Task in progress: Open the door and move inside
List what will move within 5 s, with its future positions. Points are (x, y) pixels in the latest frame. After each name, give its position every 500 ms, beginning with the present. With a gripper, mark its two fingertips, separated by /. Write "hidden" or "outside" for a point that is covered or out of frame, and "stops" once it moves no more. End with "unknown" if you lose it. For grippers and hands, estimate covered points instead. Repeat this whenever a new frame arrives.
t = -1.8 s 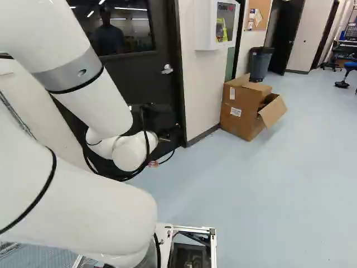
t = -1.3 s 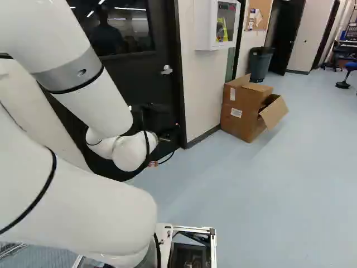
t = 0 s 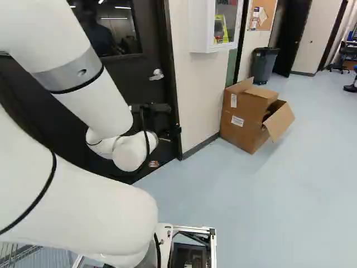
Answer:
dark door with window and silver lever handle: (94, 85) (99, 89) (105, 92) (107, 94) stops
black two-finger gripper: (150, 123)/(178, 126) (150, 123)/(178, 126) (150, 123)/(178, 126) (150, 123)/(178, 125) (150, 122)/(178, 125) (151, 117)/(178, 119) (152, 108)/(179, 111) (153, 100)/(179, 102) (154, 91)/(179, 93) (154, 86)/(178, 85) (151, 85)/(176, 81)

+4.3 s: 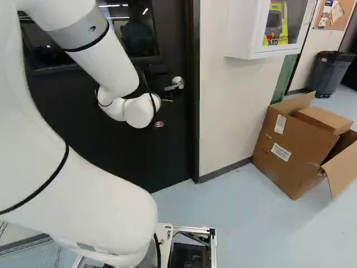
black two-finger gripper: (155, 86)/(179, 87) (152, 85)/(177, 83) (150, 85)/(174, 78) (148, 84)/(172, 74) (148, 84)/(172, 74) (154, 85)/(172, 78) (166, 87)/(175, 83) (170, 90)/(176, 87) stops

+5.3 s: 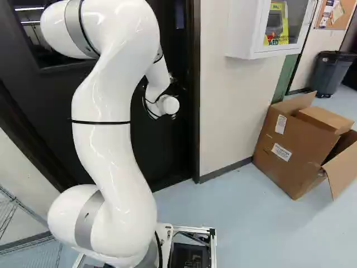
dark door with window and silver lever handle: (102, 93) (101, 92) (99, 91) (98, 90) (96, 90) stops
black two-finger gripper: (169, 90)/(174, 88) (166, 90)/(171, 88) (162, 90)/(167, 88) (158, 91)/(163, 89) (154, 93)/(159, 90) (149, 95)/(154, 93) (144, 97)/(149, 95) (139, 99)/(144, 97) (134, 100)/(139, 98) (131, 99)/(136, 97) (128, 99)/(133, 97)

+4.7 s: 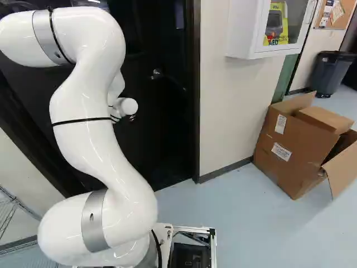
dark door with window and silver lever handle: (95, 89) (93, 89) (89, 88) (86, 87) (83, 86) stops
black two-finger gripper: (130, 99)/(135, 97) (127, 99)/(132, 97) (126, 99)/(131, 97) (130, 99)/(135, 97) (134, 99)/(139, 97) (138, 100)/(143, 98) (142, 102)/(148, 99) (147, 102)/(153, 100) (152, 103)/(158, 101) (161, 106)/(167, 105) (167, 109)/(173, 109)

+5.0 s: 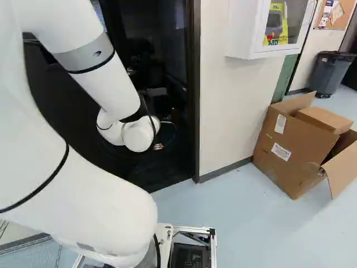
dark door with window and silver lever handle: (81, 86) (79, 90) (78, 95) (80, 98) (84, 100) (90, 102) stops
black two-finger gripper: (167, 109)/(173, 109) (167, 109)/(173, 109) (167, 109)/(173, 109) (167, 109)/(173, 109) (167, 109)/(173, 109) (167, 109)/(173, 109) (167, 109)/(173, 109) (167, 107)/(173, 106) (166, 104)/(172, 103) (165, 101)/(171, 100) (163, 100)/(169, 100)

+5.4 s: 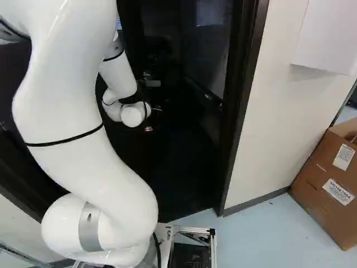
dark door with window and silver lever handle: (90, 102) (90, 102) (90, 102) (90, 102) (90, 102) (85, 102) (81, 101) (76, 100) (71, 100) (66, 99) (64, 99)
black two-finger gripper: (162, 100)/(167, 100) (158, 100)/(163, 100) (153, 99)/(158, 99) (147, 98)/(152, 98) (140, 97)/(146, 97) (133, 97)/(138, 97) (125, 97)/(130, 97) (116, 97)/(122, 97) (107, 97)/(113, 97) (99, 98)/(104, 97) (94, 99)/(99, 98)

